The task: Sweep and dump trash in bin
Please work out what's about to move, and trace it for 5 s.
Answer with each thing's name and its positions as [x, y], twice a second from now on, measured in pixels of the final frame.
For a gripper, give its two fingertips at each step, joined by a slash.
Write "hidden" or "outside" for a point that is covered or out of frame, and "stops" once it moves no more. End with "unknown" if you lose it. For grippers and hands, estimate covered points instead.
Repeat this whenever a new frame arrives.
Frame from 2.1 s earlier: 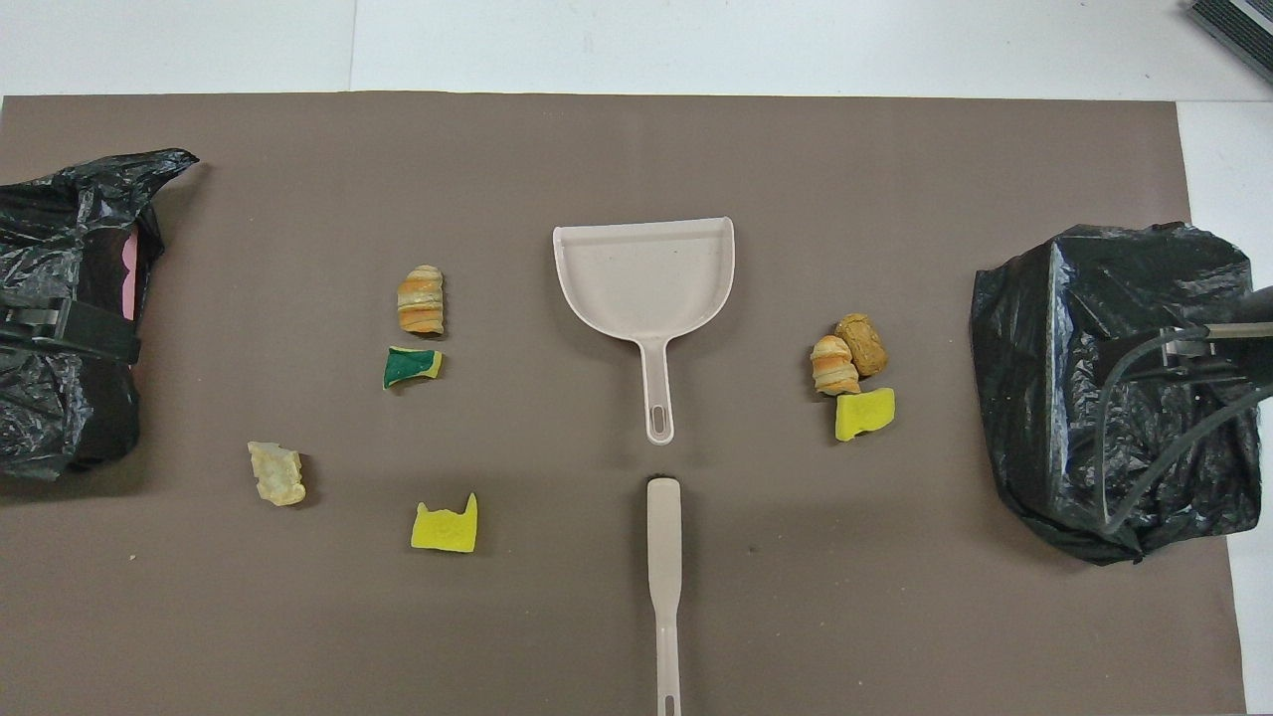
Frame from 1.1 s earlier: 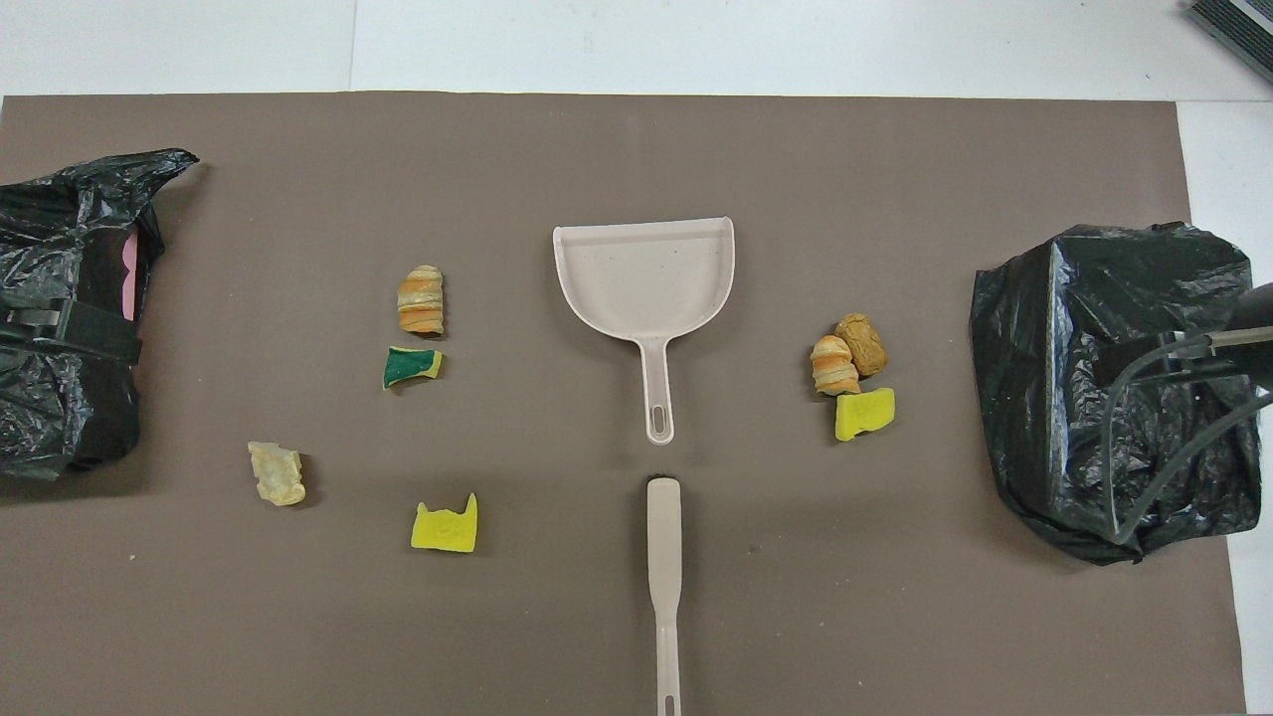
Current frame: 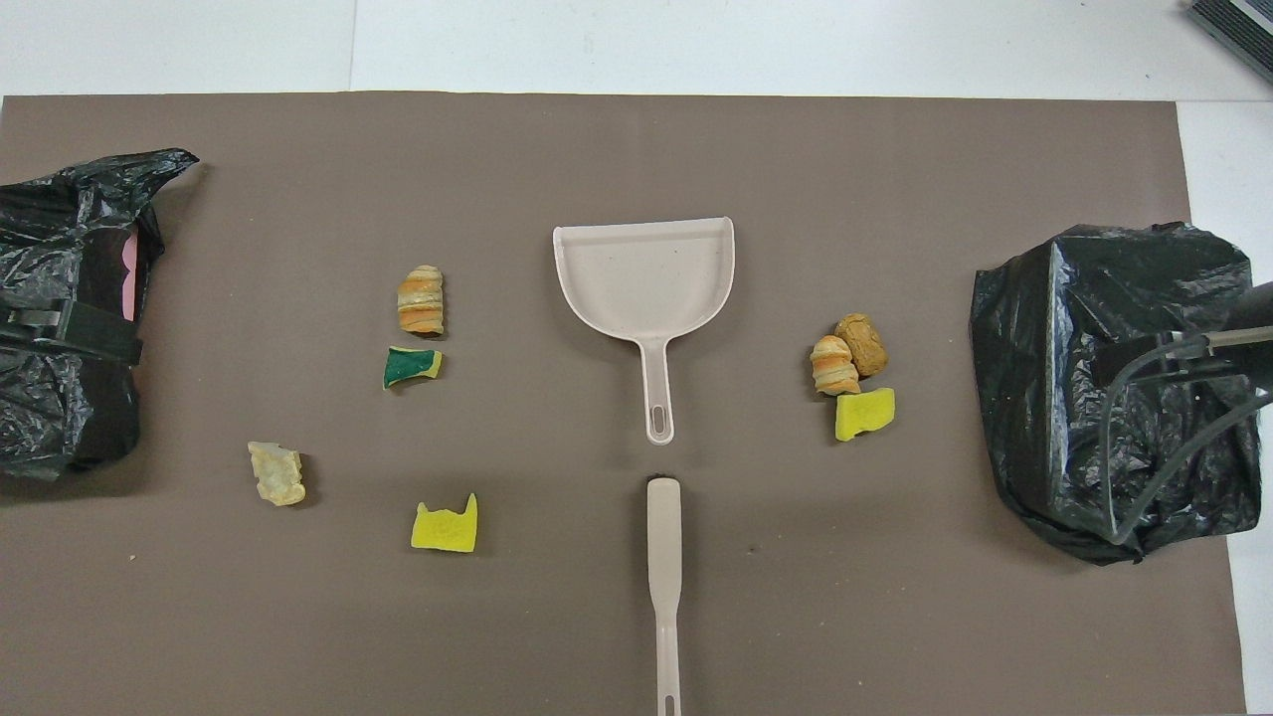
robot's left gripper: [123, 350]/[9, 342] [124, 350]/[10, 342] [128, 358]/[15, 349] [134, 362]/[22, 354] [134, 362]/[22, 354] [162, 367]/[54, 358] [328, 415]/[234, 402] [483, 475]/[395, 462] [621, 560]/[540, 551] [700, 648]/[621, 640] [699, 648]/[623, 643]

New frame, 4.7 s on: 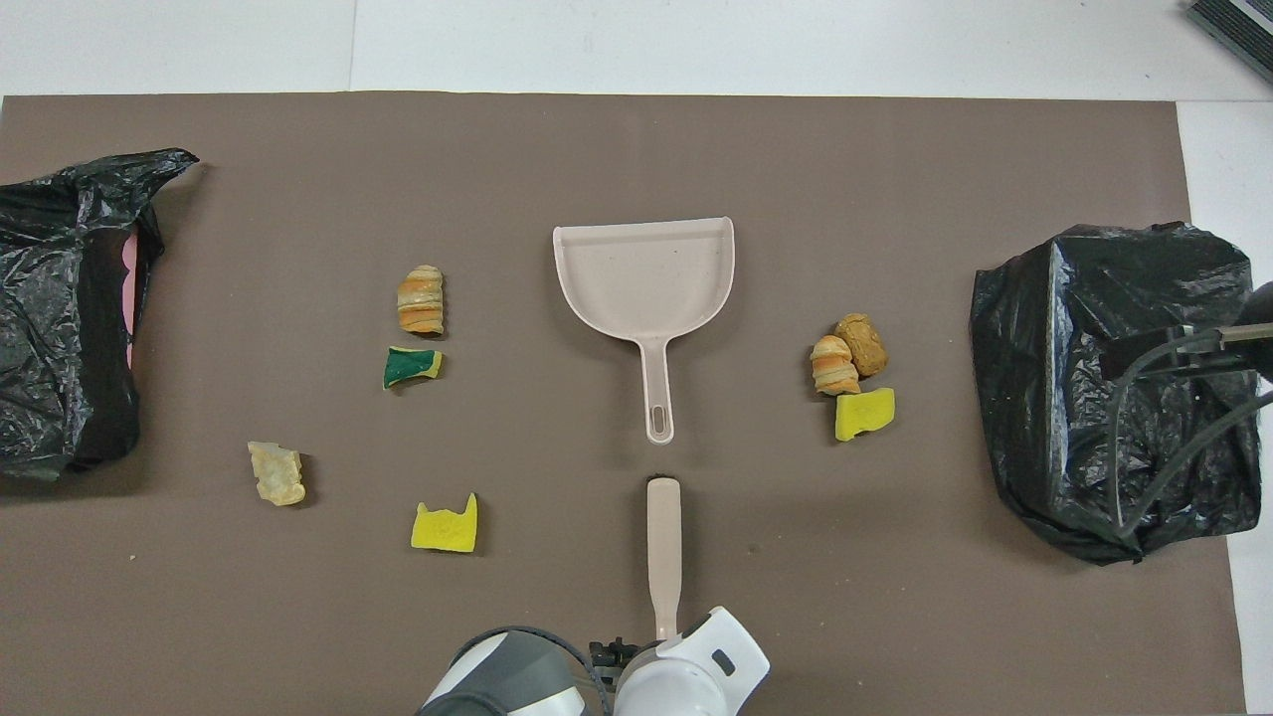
beige hand brush: [664, 593] [664, 593] [664, 593] [653, 588] [585, 539] [471, 448] [384, 378] [340, 337] [332, 320] stops
robot's left gripper: [701, 652]/[622, 645] [694, 641]/[631, 639] [688, 637]/[650, 637] [655, 625]/[633, 626] [602, 593]/[580, 598] [482, 478]/[460, 483] [383, 399]/[361, 404] [318, 357]/[297, 358] [342, 361]/[322, 362] [338, 360]/[317, 361] [311, 359]/[292, 355]
robot's right gripper: [1220, 357]/[1110, 364] [1215, 359]/[1107, 366] [1208, 348]/[1101, 355] [1129, 337]/[1027, 345] [960, 337]/[871, 338] [818, 351]/[740, 347] [711, 376]/[637, 378] [703, 374]/[637, 379] [683, 380]/[645, 385] [669, 382]/[646, 388] [735, 367]/[719, 386]

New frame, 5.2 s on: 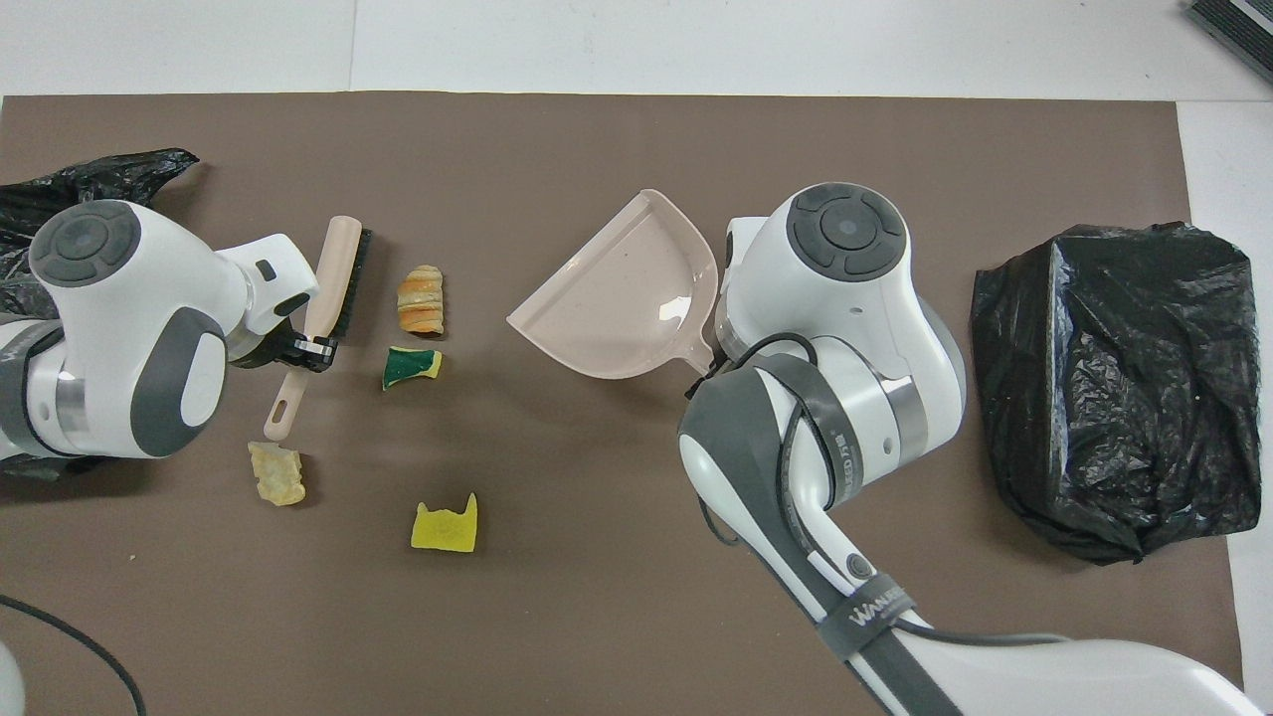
beige dustpan: [636, 304] [624, 360] [611, 387] stops
beige hand brush: [324, 316] [333, 327] [396, 378] [501, 435] [519, 437] [441, 412] [325, 433] [260, 497] [327, 503] [451, 494] [535, 514]
striped croissant piece: [420, 300] [420, 300] [470, 334] [603, 405] [629, 408] [630, 406] [631, 406] [631, 406] [631, 406] [631, 403] [634, 390]
small green and yellow sponge piece: [412, 366] [412, 366] [450, 396] [560, 435] [581, 440] [582, 440] [583, 440] [583, 440] [583, 440] [590, 438] [616, 432]
pale pastry piece: [276, 473] [276, 473] hidden hidden hidden hidden hidden hidden [355, 456] [481, 429] [570, 430]
robot's left gripper: [306, 359]/[287, 355] [325, 372]/[306, 367] [381, 418]/[363, 412] [500, 476]/[481, 468] [534, 474]/[514, 474] [428, 436]/[408, 445] [298, 481]/[279, 495] [285, 550]/[264, 563] [378, 520]/[358, 530] [508, 530]/[488, 534] [584, 530]/[563, 532]
robot's right gripper: [759, 355]/[751, 378] [732, 361]/[731, 385] [714, 381]/[712, 405] stops

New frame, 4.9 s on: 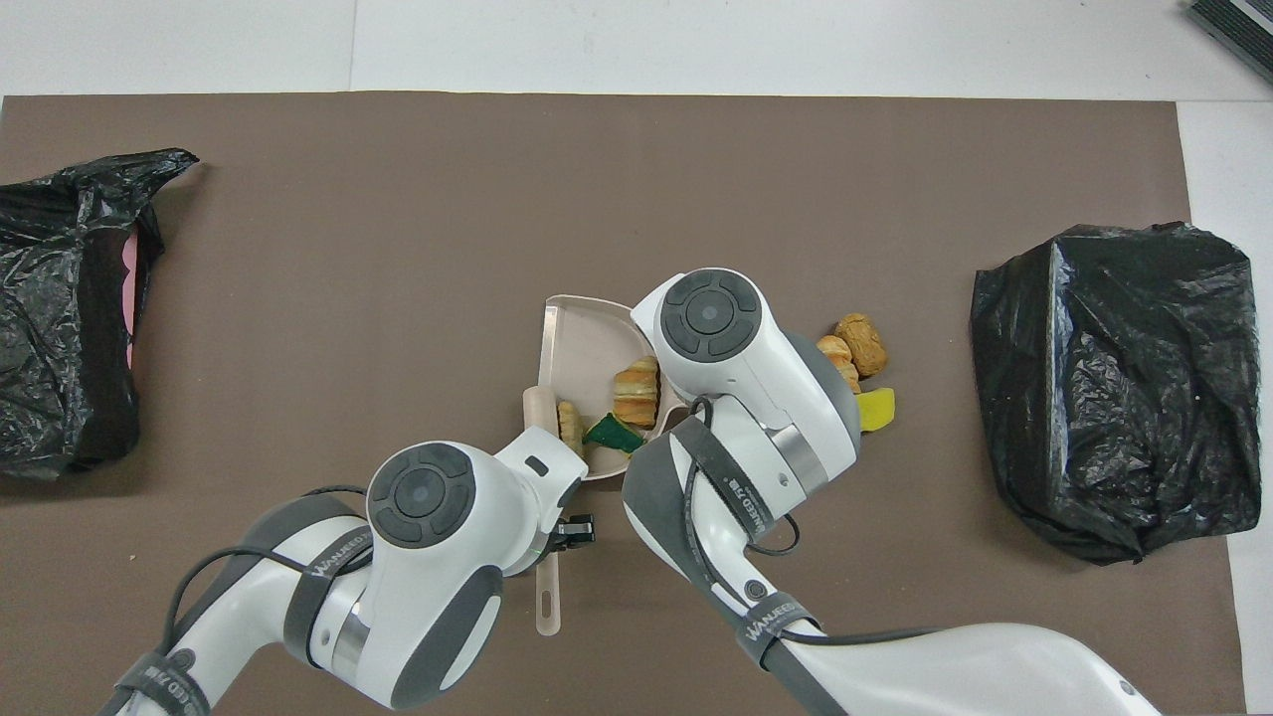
beige dustpan: [609, 394] [611, 394] [619, 408] [627, 420] [629, 420] [629, 420] [629, 420] [629, 420] [630, 410] [715, 346] [835, 297]
beige hand brush: [541, 503] [517, 548] [498, 602] [509, 606] [532, 560] [592, 488] [612, 423] [593, 402] [536, 416] [504, 440] [533, 490]
striped croissant piece: [634, 394] [634, 377] [641, 380] [648, 388] [648, 388] [637, 375] [633, 368] [631, 366] [634, 359] [724, 299] [850, 251]
small green and yellow sponge piece: [613, 434] [628, 425] [647, 431] [658, 438] [658, 438] [664, 418] [666, 407] [663, 404] [661, 399] [745, 348] [865, 308]
pale pastry piece: [569, 428] [572, 436] [581, 456] [591, 469] [593, 469] [627, 443] [638, 409] [630, 404] [599, 410] [676, 349] [793, 299]
jagged yellow sponge piece: hidden hidden hidden [507, 501] [534, 475] hidden hidden [593, 366] [583, 361] [666, 293] [786, 237]
robot's left gripper: [579, 536]/[559, 537] [561, 539]/[541, 550] [527, 619]/[510, 637] [550, 636]/[533, 652] [572, 559]/[554, 568] [634, 503]/[616, 511] [649, 450]/[632, 460] [600, 419]/[583, 431] [565, 439]/[548, 453] [508, 460]/[488, 471] [573, 550]/[551, 554]
robot's right gripper: [717, 383]/[715, 407] [718, 383]/[716, 407] [721, 390]/[721, 414] [739, 384]/[743, 407] [739, 384]/[743, 407] [739, 384]/[743, 407] [739, 384]/[743, 407] [739, 384]/[743, 407] [740, 383]/[743, 407] [824, 340]/[823, 365] [1041, 302]/[1035, 330]

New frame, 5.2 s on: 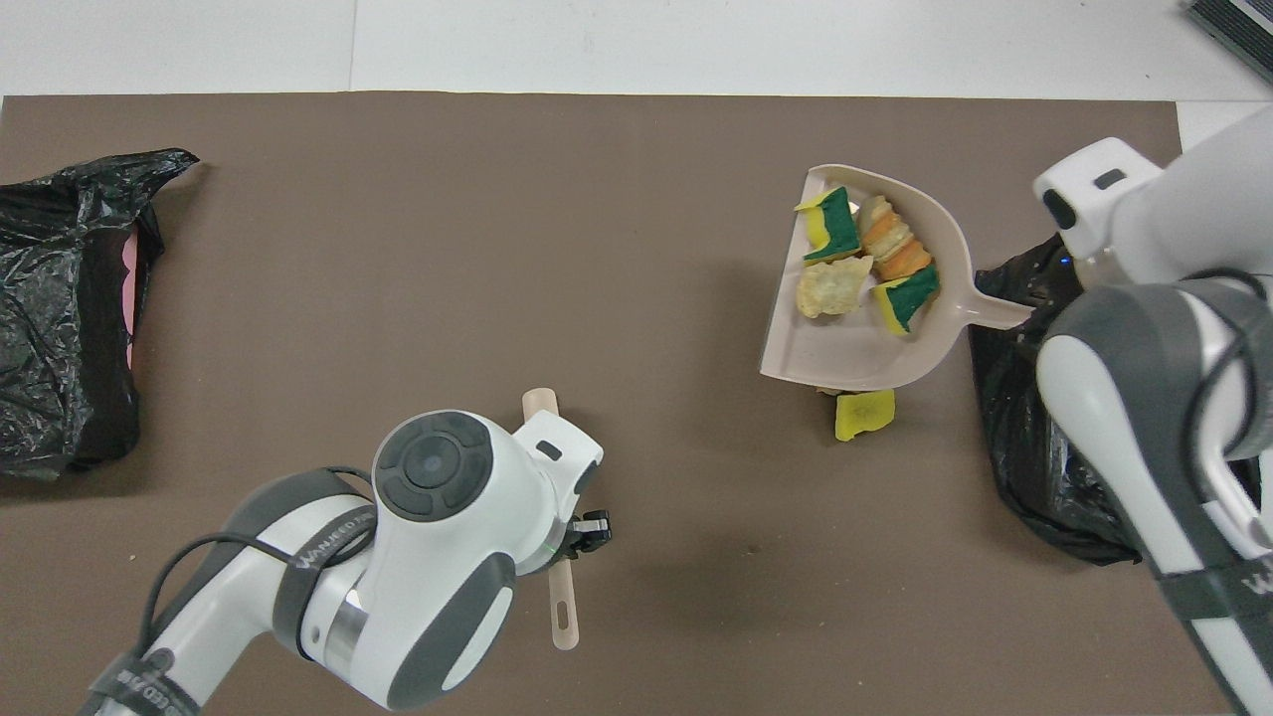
beige dustpan: [877, 284] [1187, 334] [1268, 373] [1267, 391] [1259, 388] [1257, 383] [1260, 393] [1256, 398] [1192, 366] [1093, 324] [948, 298]
beige hand brush: [551, 511] [582, 565] [588, 558] [599, 559] stops
striped croissant piece: [893, 239] [1197, 288] [1244, 320] [1198, 359] [1172, 384] [1149, 391] [1144, 392] [1144, 392] hidden hidden hidden
small green and yellow sponge piece: [907, 298] [1207, 351] [1271, 378] [1271, 383] [1268, 382] [1255, 401] [1231, 410] [1169, 432] [1141, 445] [1138, 450] hidden
pale pastry piece: [833, 286] [1132, 338] [1181, 380] [1121, 407] [1086, 410] [1086, 410] [1086, 410] [1086, 410] hidden hidden hidden
jagged yellow sponge piece: [827, 223] [1126, 273] [1174, 321] [1132, 362] [1119, 372] [1111, 363] [1110, 362] [1110, 362] hidden hidden hidden
robot's left gripper: [586, 578]/[565, 581] [597, 603]/[576, 606] [589, 540]/[515, 560] [509, 450]/[433, 474] [379, 377]/[296, 403] [247, 366]/[155, 377] [169, 343]/[65, 347] [164, 334]/[58, 335] [145, 335]/[35, 330] stops
robot's right gripper: [1129, 307]/[1122, 335] outside outside outside outside outside outside outside outside [1232, 411]/[1201, 438] [946, 418]/[912, 426]

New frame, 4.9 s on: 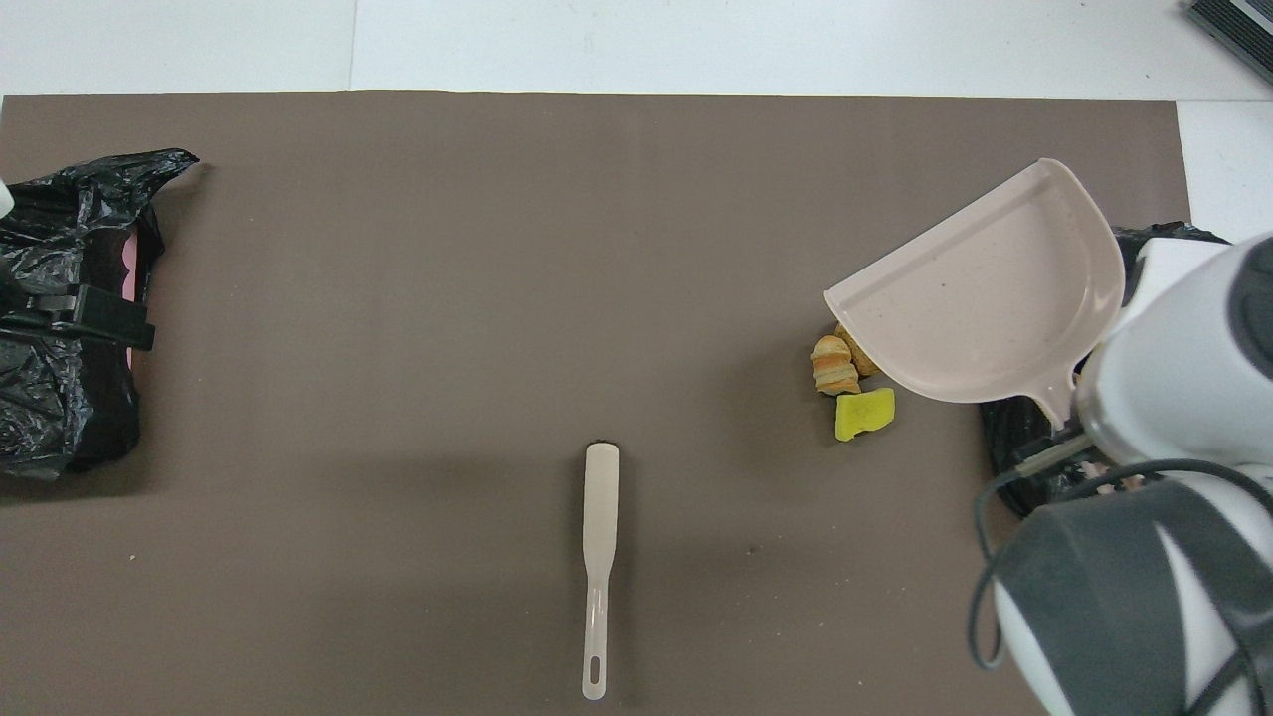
beige dustpan: [994, 306] [804, 271] [640, 231] [612, 244] [595, 253] stops
robot's right gripper: [1021, 429]/[986, 441] [753, 359]/[724, 360] [628, 320]/[603, 316] [613, 338]/[589, 336] [608, 346]/[572, 344] [649, 310]/[574, 302] [694, 358]/[608, 353] [685, 506]/[599, 501] [652, 604]/[574, 598] [641, 627]/[569, 621] [613, 627]/[592, 625]

